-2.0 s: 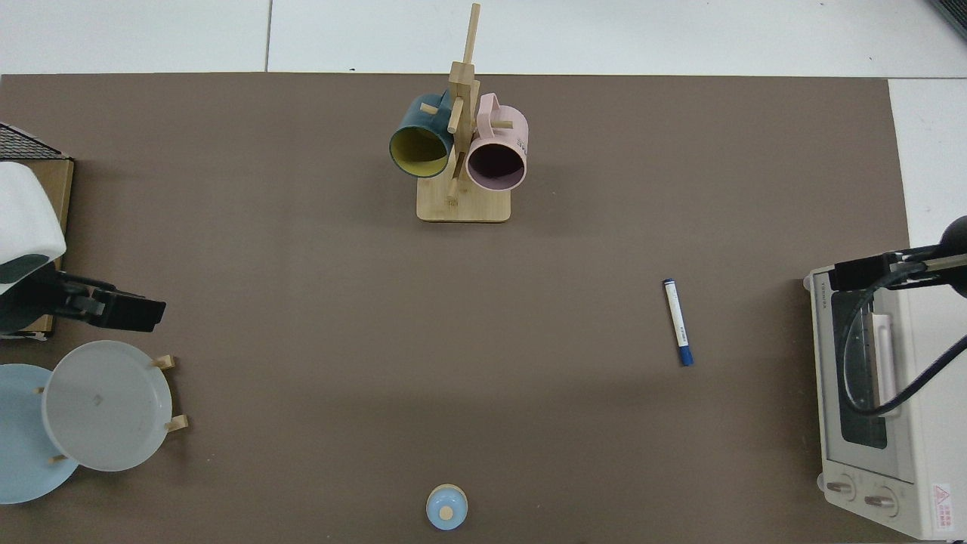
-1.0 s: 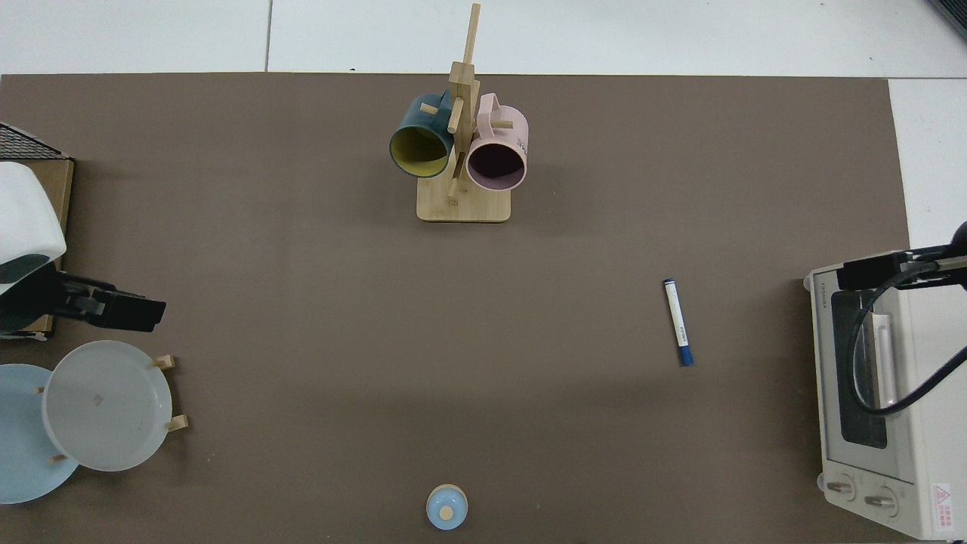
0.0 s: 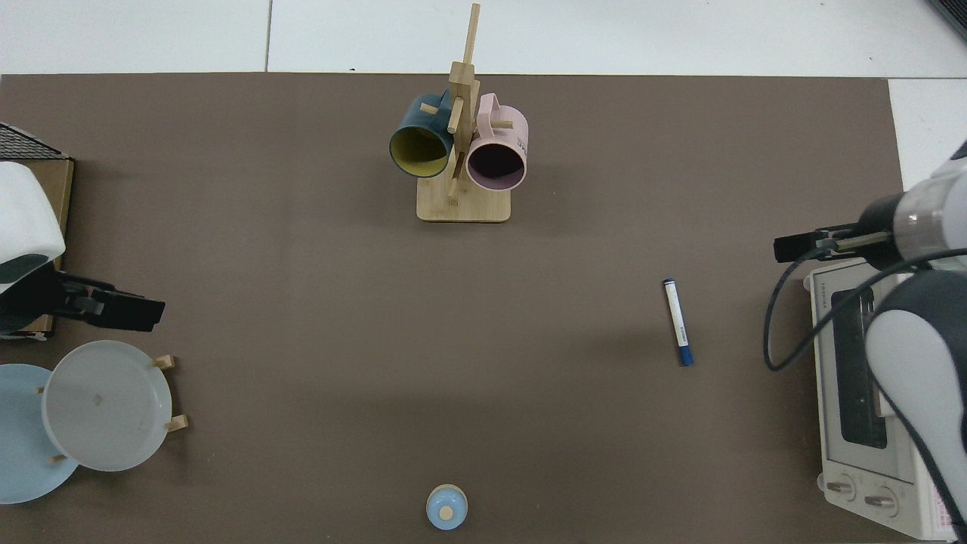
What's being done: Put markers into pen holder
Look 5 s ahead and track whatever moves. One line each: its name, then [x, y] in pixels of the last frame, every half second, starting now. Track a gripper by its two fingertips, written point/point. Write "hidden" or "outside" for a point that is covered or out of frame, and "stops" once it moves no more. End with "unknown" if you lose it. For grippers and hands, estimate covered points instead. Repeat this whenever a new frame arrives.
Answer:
white marker with blue cap: [678, 322] [678, 322] [678, 322] [678, 322] [678, 322] [670, 297] [627, 259] [542, 243] [465, 241] [398, 262] [372, 282]
robot's left gripper: [156, 311]/[74, 287] [137, 304]/[53, 284] [148, 294]/[75, 253] [183, 315]/[138, 256] [190, 309]/[154, 246] [212, 313]/[192, 243] [252, 325]/[243, 252] [291, 355]/[289, 279] [294, 410]/[294, 334] [340, 413]/[327, 339] [336, 370]/[309, 303]
robot's right gripper: [845, 244]/[774, 253] [727, 230]/[672, 240] [709, 276]/[658, 284] [694, 290]/[650, 296] [677, 295]/[668, 296] [682, 275]/[673, 274] [642, 233]/[634, 228] [555, 213]/[546, 206] [481, 212]/[473, 202] [423, 245]/[415, 235] [409, 258]/[400, 247]

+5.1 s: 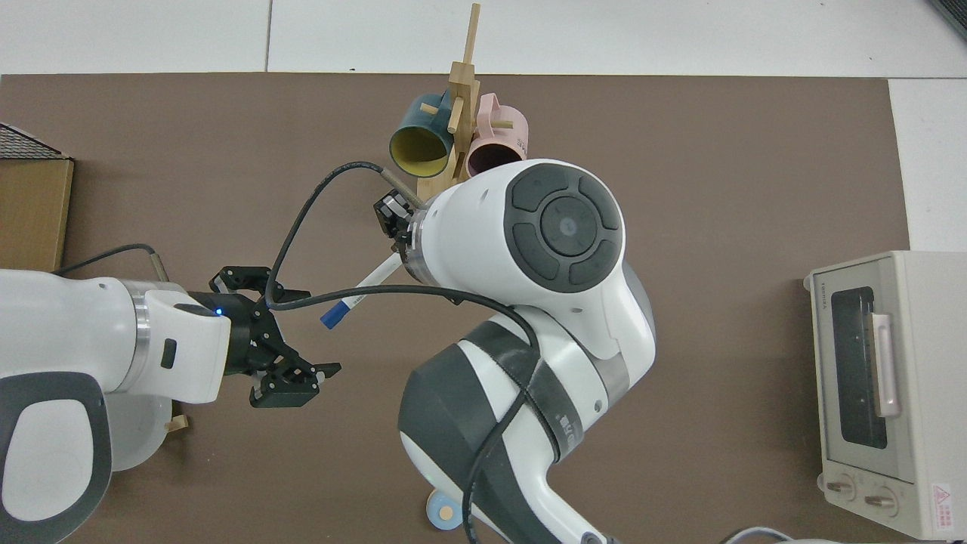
white marker with blue cap: [370, 284] [357, 323] [355, 325] [354, 323] [354, 323] [353, 323] [349, 316] [323, 315] [182, 317] hidden hidden
robot's left gripper: [335, 366]/[307, 300] [348, 359]/[319, 301] [352, 354]/[339, 327] [347, 349]/[343, 339] [347, 349]/[342, 339] [347, 350]/[342, 340] [337, 344]/[333, 334] [309, 346]/[304, 336] [154, 356]/[149, 346] outside outside
robot's right gripper: [404, 262]/[396, 252] [395, 297]/[385, 288] [398, 296]/[388, 286] [397, 296]/[388, 286] [397, 297]/[388, 287] [396, 298]/[387, 288] [406, 311]/[382, 285] [427, 329]/[375, 272] [560, 273]/[504, 226] [764, 203]/[698, 181] [830, 193]/[760, 184]

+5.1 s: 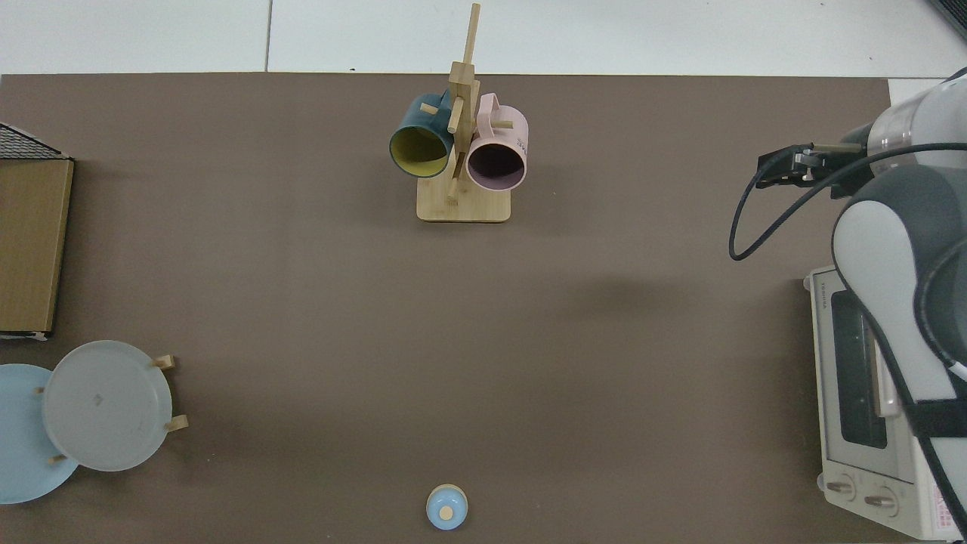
robot's left gripper: outside outside outside outside outside outside outside [135, 242]/[114, 169] [273, 254]/[209, 214] [280, 241]/[203, 229] [240, 238]/[154, 233]
robot's right gripper: [827, 193]/[757, 184] [912, 251]/[830, 241] outside/[949, 274] outside/[926, 274] outside/[928, 275] outside/[929, 275] outside/[926, 275] outside/[916, 280] stops

